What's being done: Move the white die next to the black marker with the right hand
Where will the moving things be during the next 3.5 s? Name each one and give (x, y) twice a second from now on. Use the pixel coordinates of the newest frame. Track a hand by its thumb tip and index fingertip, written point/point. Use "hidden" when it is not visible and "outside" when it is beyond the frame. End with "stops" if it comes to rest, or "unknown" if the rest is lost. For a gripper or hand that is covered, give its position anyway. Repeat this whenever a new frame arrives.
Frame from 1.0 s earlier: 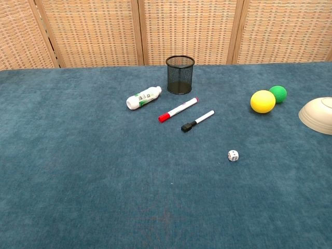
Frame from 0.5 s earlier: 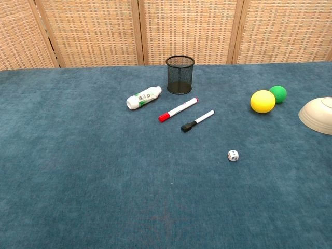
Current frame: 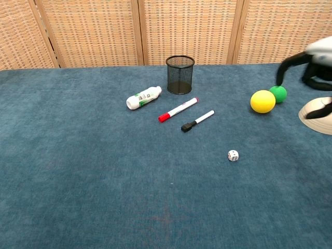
white die: (233, 156) (233, 156) (233, 156) (233, 155) (233, 153) (250, 64) (202, 108) (183, 119)
white marker with red cap: (178, 109) (178, 109) (178, 109) (178, 109) (178, 109) (178, 109) (178, 109) (169, 103)
silver and black robot hand: (307, 117)/(279, 84) (254, 147)/(239, 127) (241, 163)/(229, 146) (238, 160)/(230, 148) (237, 158)/(233, 147) (254, 71)/(250, 57) (259, 59)/(228, 8) (296, 63)/(293, 36)

